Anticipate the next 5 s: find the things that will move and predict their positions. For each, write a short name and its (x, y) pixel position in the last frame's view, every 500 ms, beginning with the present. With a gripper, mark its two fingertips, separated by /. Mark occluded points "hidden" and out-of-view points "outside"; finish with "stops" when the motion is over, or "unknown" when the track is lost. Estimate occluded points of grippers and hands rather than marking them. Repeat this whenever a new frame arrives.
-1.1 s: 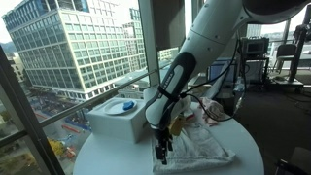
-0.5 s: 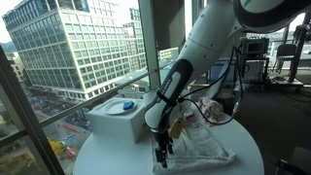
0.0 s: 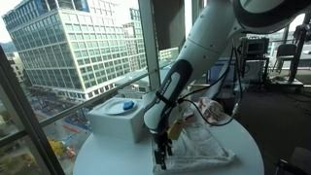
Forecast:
gripper: (171, 155)/(165, 168) (171, 157)/(166, 169) (169, 162)/(166, 170) (169, 158)/(164, 172) (172, 161)/(166, 173) (170, 163)/outside (174, 165)/outside (172, 170)/(171, 173) (170, 170)/(170, 170) outside outside

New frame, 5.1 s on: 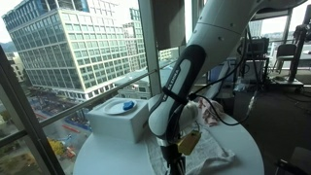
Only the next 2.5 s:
gripper: outside outside outside outside (192, 148)/(178, 159) (202, 127)/(188, 136)

